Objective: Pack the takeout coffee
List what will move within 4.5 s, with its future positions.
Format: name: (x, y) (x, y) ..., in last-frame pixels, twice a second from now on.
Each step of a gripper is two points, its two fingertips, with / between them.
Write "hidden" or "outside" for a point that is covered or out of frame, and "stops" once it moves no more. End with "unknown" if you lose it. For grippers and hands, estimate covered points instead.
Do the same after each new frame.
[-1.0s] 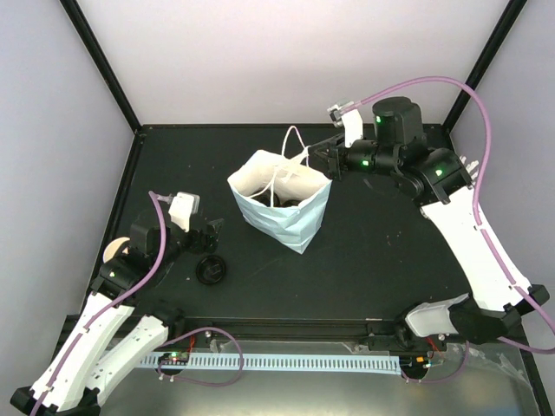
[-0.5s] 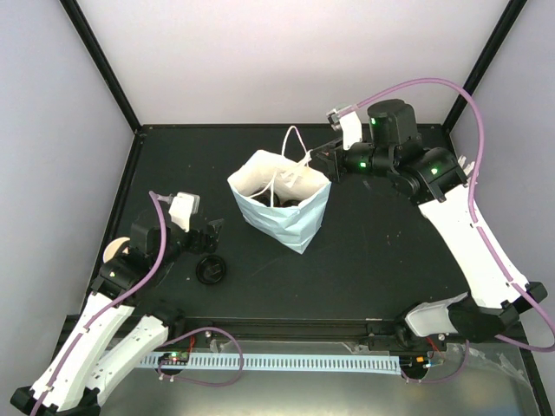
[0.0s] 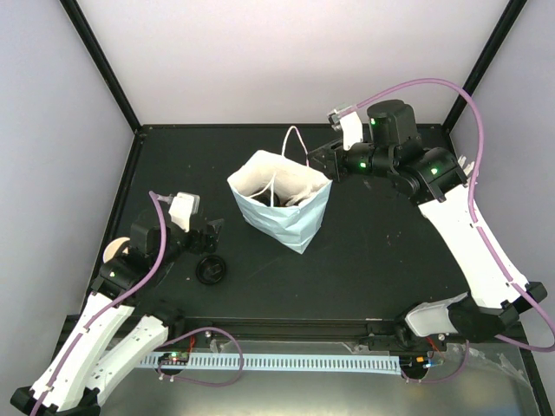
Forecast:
left gripper: (196, 209)/(224, 219) (196, 209)/(224, 219) (196, 209)/(224, 219) (198, 210)/(226, 221) (199, 215)/(230, 225) (193, 203)/(225, 211) (182, 197)/(215, 203) (172, 190)/(205, 194) (168, 188)/(201, 191) (169, 189)/(202, 191)
right gripper: (307, 156)/(322, 146) (311, 153)/(338, 139) (329, 168)/(362, 156) (341, 195)/(376, 186) (354, 205)/(388, 199) (378, 203)/(414, 203) (379, 196)/(414, 196) (380, 189)/(414, 190) stops

